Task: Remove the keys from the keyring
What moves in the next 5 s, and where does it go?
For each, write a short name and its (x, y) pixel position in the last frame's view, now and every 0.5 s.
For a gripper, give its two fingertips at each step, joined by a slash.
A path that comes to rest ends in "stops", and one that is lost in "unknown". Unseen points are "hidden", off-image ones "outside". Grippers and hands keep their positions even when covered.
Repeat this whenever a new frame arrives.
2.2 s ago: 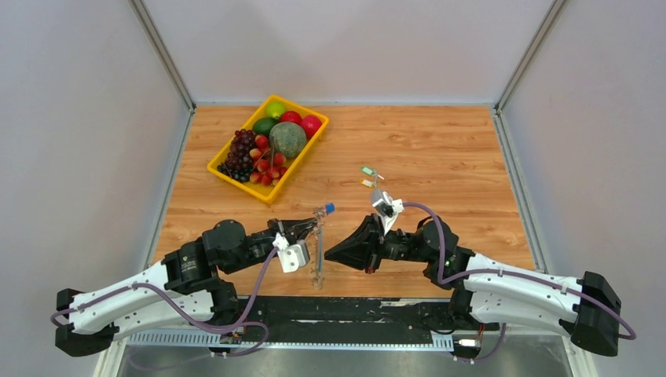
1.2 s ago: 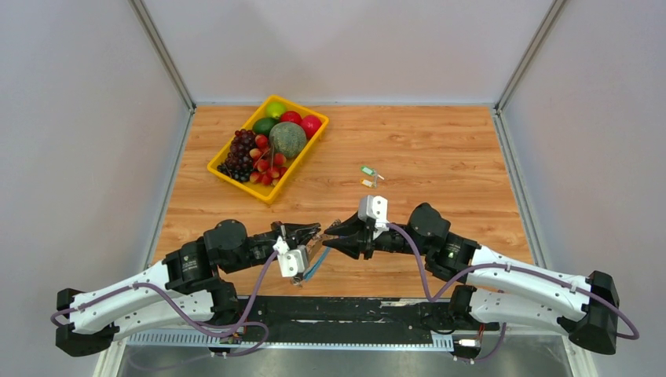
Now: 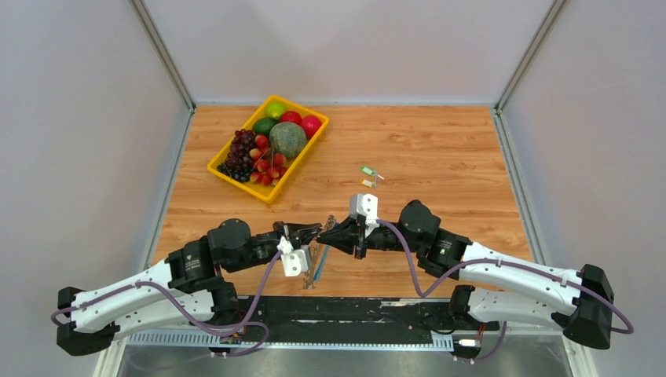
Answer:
robot's right gripper: (317, 238)/(317, 238) (326, 233)/(326, 233) (320, 233)/(320, 233) (318, 239)/(318, 239) (317, 247)/(317, 247) (319, 246)/(319, 246) (316, 239)/(316, 239) (314, 239)/(314, 239) (312, 244)/(312, 244) (313, 248)/(313, 248) (315, 253)/(315, 253)

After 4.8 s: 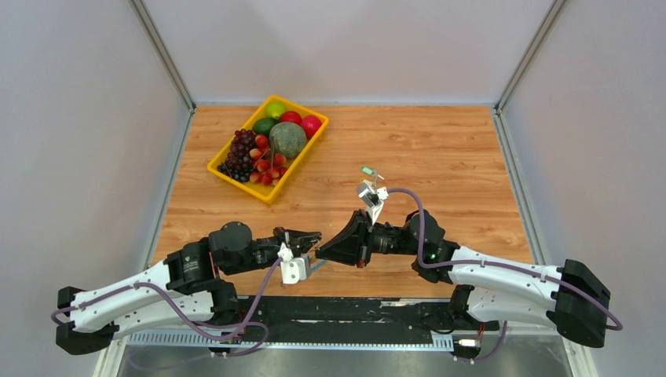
metal keyring holder with blue handle: (313, 259) (313, 257) (313, 258) (315, 258) (323, 257) (323, 256) (322, 256) (320, 257) (323, 255) (324, 253) (325, 250)
robot's right gripper: (315, 253)/(315, 253) (316, 253)/(316, 253) (314, 254)/(314, 254) (322, 255)/(322, 248) (338, 260)/(338, 248) (329, 264)/(329, 254) (323, 256)/(324, 247) (319, 252)/(320, 244) (318, 247)/(318, 247) (319, 247)/(319, 247) (323, 238)/(323, 238)

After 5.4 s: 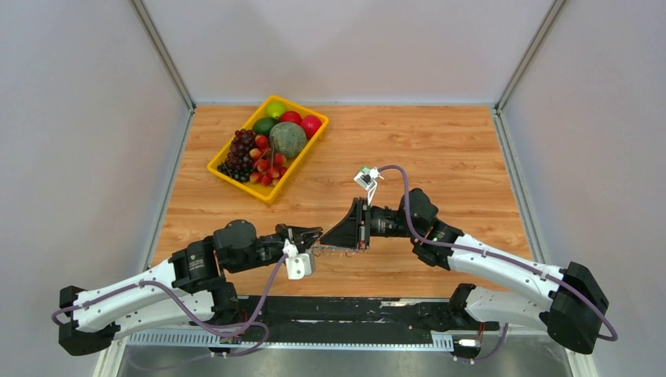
metal keyring holder with blue handle: (326, 248) (318, 261) (321, 258) (323, 257) (324, 257) (321, 257) (320, 257) (317, 259) (317, 261) (315, 261) (322, 256)
robot's right gripper: (320, 239)/(320, 239) (317, 243)/(318, 241) (330, 239)/(331, 233) (338, 259)/(339, 249) (332, 253)/(333, 244) (325, 247)/(326, 239) (321, 244)/(321, 244) (320, 246)/(320, 246) (321, 249)/(321, 249) (320, 253)/(321, 248) (336, 257)/(338, 249)

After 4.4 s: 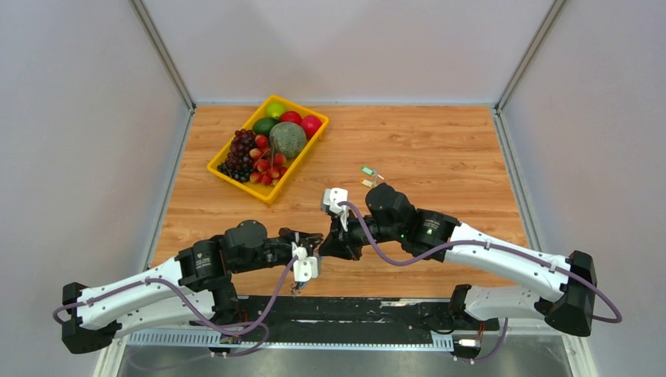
key with blue tag: hidden (341, 235) (341, 234) (337, 234) hidden hidden hidden (346, 266) hidden hidden hidden
robot's right gripper: (319, 252)/(319, 251) (334, 257)/(336, 248) (337, 251)/(339, 242) (329, 250)/(330, 242) (323, 249)/(324, 243) (319, 246)/(319, 246) (313, 252)/(313, 252) (320, 257)/(320, 251) (327, 259)/(327, 253) (323, 256)/(323, 250) (320, 254)/(320, 247)

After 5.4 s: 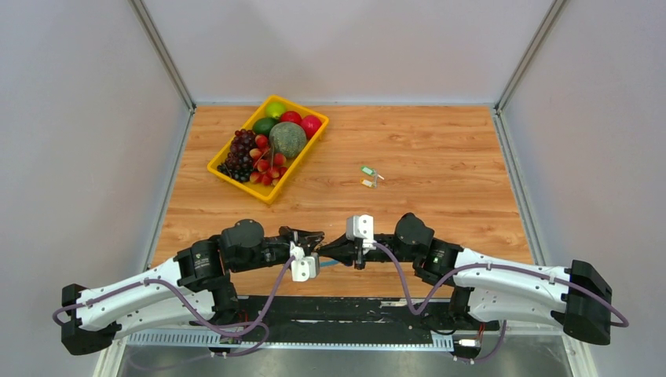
robot's right gripper: (317, 251)/(317, 250) (316, 254)/(316, 254) (318, 254)/(318, 254) (320, 249)/(322, 247) (330, 254)/(331, 245) (322, 262)/(323, 253) (320, 255)/(322, 246) stops

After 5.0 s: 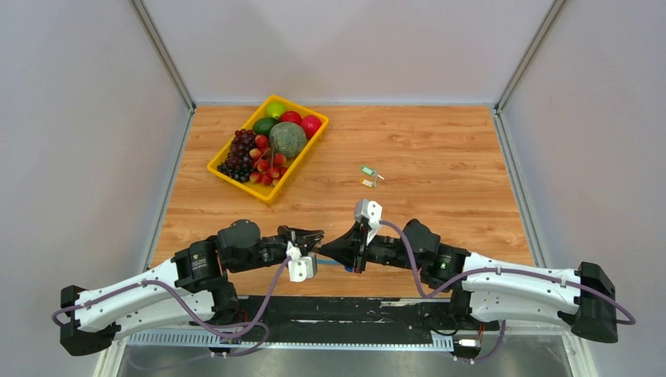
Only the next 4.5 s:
metal keyring holder with blue handle: (323, 256) (323, 259) (326, 253) (327, 254) (342, 247) (332, 245) (337, 249) stops
key with blue tag: (349, 268) hidden hidden hidden hidden (315, 266) (315, 270) (320, 276) stops
robot's left gripper: (324, 235)/(324, 235) (324, 236)/(324, 236) (324, 236)/(324, 236) (325, 235)/(325, 235) (332, 219)/(332, 219) (326, 231)/(326, 231) (326, 249)/(326, 249) (332, 252)/(332, 252) stops
robot's right gripper: (320, 248)/(320, 248) (326, 232)/(326, 232) (329, 233)/(331, 230) (340, 236)/(342, 229) (353, 240)/(355, 233) (353, 259)/(355, 250) (344, 255)/(347, 245) (341, 254)/(343, 244) stops

